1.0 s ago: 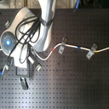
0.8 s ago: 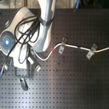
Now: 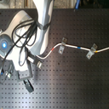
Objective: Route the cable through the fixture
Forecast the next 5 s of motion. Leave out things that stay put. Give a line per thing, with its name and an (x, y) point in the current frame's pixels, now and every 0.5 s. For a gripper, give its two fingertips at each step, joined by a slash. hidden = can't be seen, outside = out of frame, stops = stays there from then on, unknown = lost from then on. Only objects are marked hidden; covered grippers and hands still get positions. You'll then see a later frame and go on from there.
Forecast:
white cable with colored markers: (53, 49) (53, 49) (53, 49) (53, 48) stops
robot's right gripper: (27, 51)/(27, 50) (28, 51)/(28, 50) (29, 50)/(29, 49) (24, 49)/(24, 48) (25, 53)/(25, 52) (26, 54)/(26, 53) (28, 51)/(27, 51) (28, 51)/(28, 50) stops

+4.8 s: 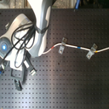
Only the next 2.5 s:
robot's right gripper: (28, 51)/(28, 50) (28, 51)/(28, 50) (26, 50)/(27, 49) (26, 50)/(26, 49) stops

